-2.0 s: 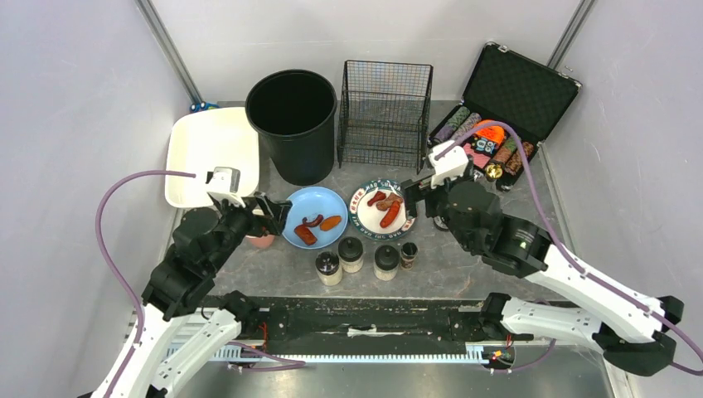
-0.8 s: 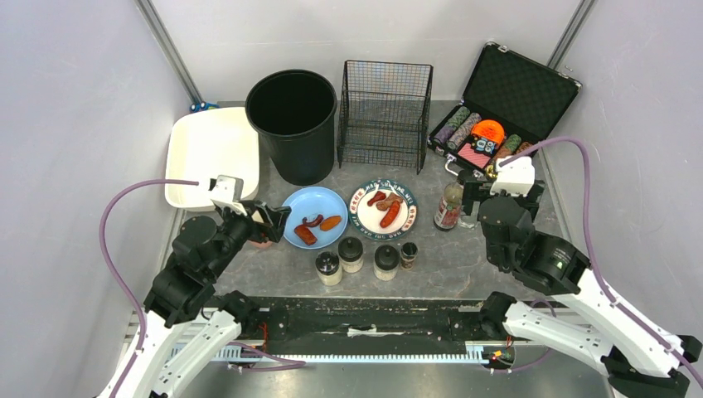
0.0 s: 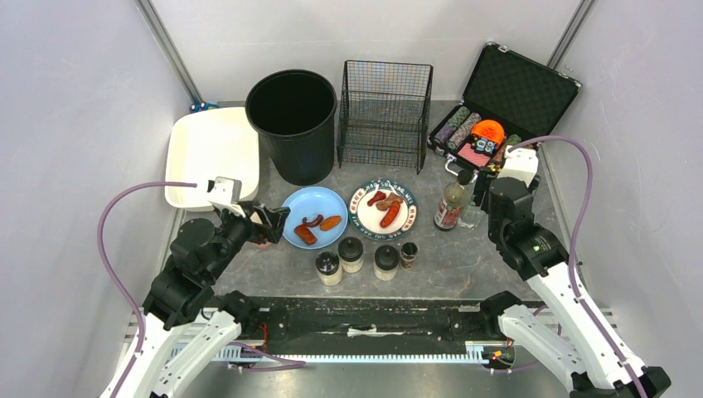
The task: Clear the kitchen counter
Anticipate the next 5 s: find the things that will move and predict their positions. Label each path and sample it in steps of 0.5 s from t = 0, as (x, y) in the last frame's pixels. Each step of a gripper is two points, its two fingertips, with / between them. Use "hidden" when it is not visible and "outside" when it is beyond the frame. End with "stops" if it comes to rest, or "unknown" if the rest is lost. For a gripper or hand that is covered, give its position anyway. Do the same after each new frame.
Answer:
clear glass bottle with gold pourer: (477, 201) (477, 201) (477, 201) (478, 202) (485, 204) (494, 194) (495, 172) (489, 155) (478, 135) (461, 118) (447, 101)
robot's right gripper: (485, 183)/(514, 188) (484, 180)/(507, 184) (482, 176)/(501, 179) (485, 175)/(496, 177) (488, 177)/(500, 179) (500, 170)/(512, 173) (502, 145)/(515, 147) (495, 128)/(508, 130) (483, 107)/(495, 108) (468, 87)/(480, 88) (454, 70)/(466, 70)

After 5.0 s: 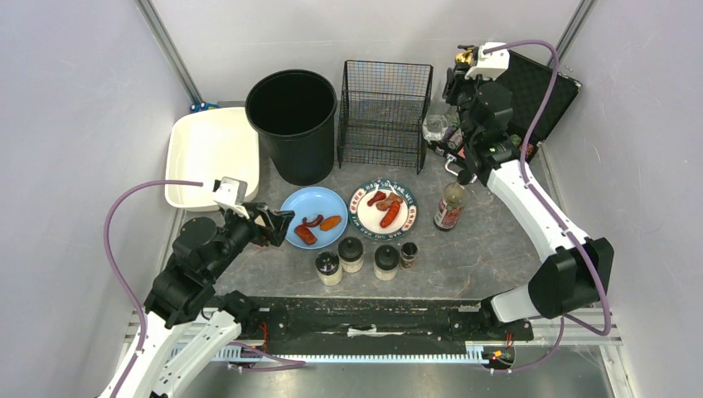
clear glass bottle with gold pourer: (446, 100) (435, 77) (427, 60) (423, 58) (419, 56) (417, 58) (417, 69) (414, 84) (414, 89) stops
robot's right gripper: (453, 67)/(465, 68) (444, 42)/(455, 42) (437, 22)/(448, 22) (430, 6)/(441, 6) (424, 12)/(434, 13) (420, 22)/(431, 22) (417, 35)/(427, 35) (415, 49)/(424, 49) (416, 56)/(425, 56) (419, 58)/(431, 59) (417, 52)/(444, 54)

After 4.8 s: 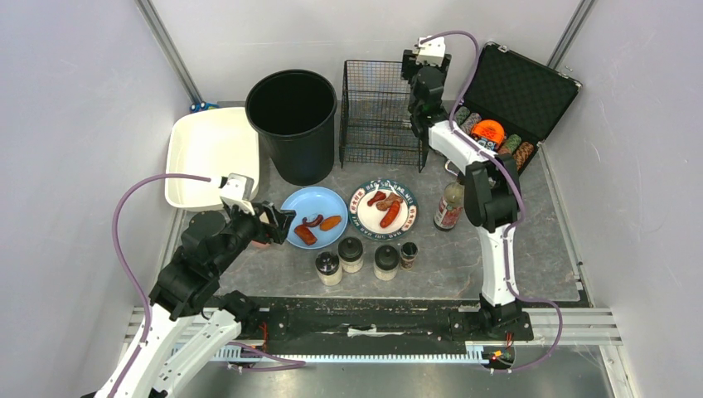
robot's left gripper: (268, 204)/(294, 211) (267, 204)/(293, 211) (265, 204)/(291, 211) (265, 205)/(291, 212) (265, 205)/(291, 212) (265, 205)/(291, 212) (261, 206)/(286, 211) (269, 215)/(292, 220) (270, 221)/(293, 226) stops
robot's right gripper: (415, 55)/(439, 57) (424, 56)/(456, 57) (437, 82)/(473, 81) (446, 122)/(482, 118) (449, 162)/(483, 156) (444, 190)/(475, 185) (450, 188)/(477, 185) (453, 184)/(477, 182) (453, 182)/(472, 180) (454, 180)/(466, 179) (450, 180)/(462, 179)

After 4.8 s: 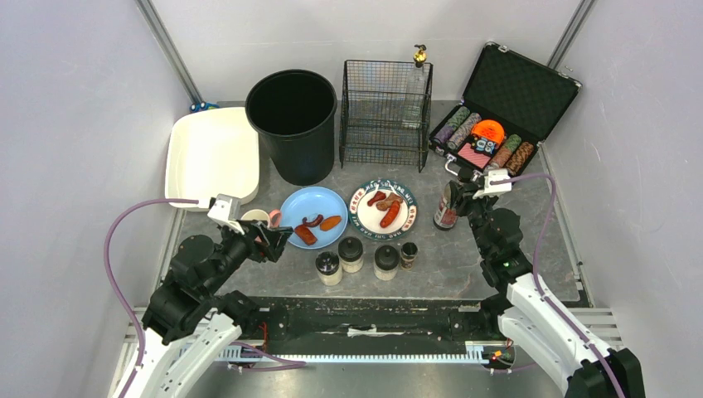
sauce bottle with red label: (451, 202) (445, 186) (438, 171) (424, 145) (411, 117) (399, 87) (387, 62) (379, 53) (378, 46) (385, 50) (381, 67)
robot's right gripper: (452, 180)/(464, 179) (449, 172)/(460, 170) (440, 149)/(453, 146) (423, 117)/(436, 114) (409, 89)/(421, 87) (396, 58)/(409, 56) (383, 30)/(396, 28) (369, 14)/(382, 12) (377, 18)/(389, 16) (383, 18)/(395, 17) (376, 42)/(387, 40)

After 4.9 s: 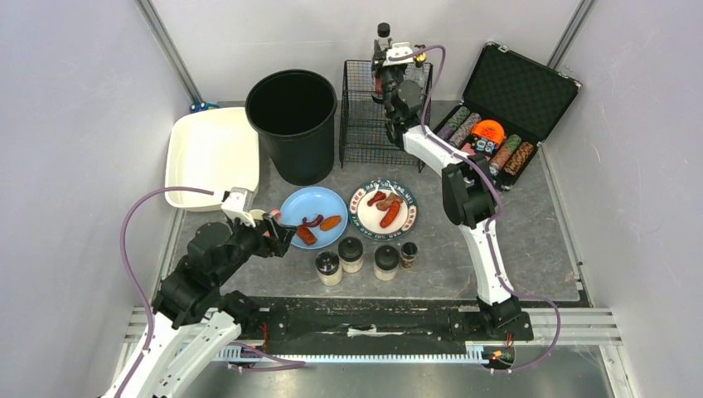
sauce bottle with red label: (381, 65) (381, 79) (381, 90) (384, 91) stops
robot's right gripper: (378, 38)/(389, 36) (373, 61)/(383, 59) (375, 67)/(385, 64) (382, 68)/(392, 67) (384, 56)/(407, 54) (387, 69)/(415, 63) (399, 117)/(427, 104) (410, 155)/(443, 144) (402, 183)/(431, 172) (397, 218)/(422, 199) (380, 245)/(400, 220)

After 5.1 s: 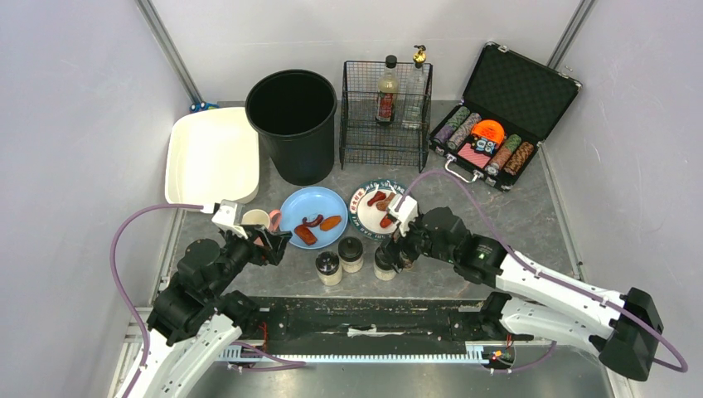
spice jar with black lid: (386, 263) (386, 263) (386, 263) (386, 263) (386, 262) (384, 259) (381, 239) (378, 215) (378, 184) (379, 152) (380, 121)
robot's right gripper: (378, 253)/(396, 226) (378, 264)/(395, 235) (376, 264)/(391, 237) (377, 263)/(389, 241) (378, 262)/(388, 244) (374, 262)/(385, 242) (369, 242)/(382, 222) (373, 210)/(390, 192) (379, 162)/(400, 149) (383, 118)/(406, 109) (381, 105)/(403, 98)

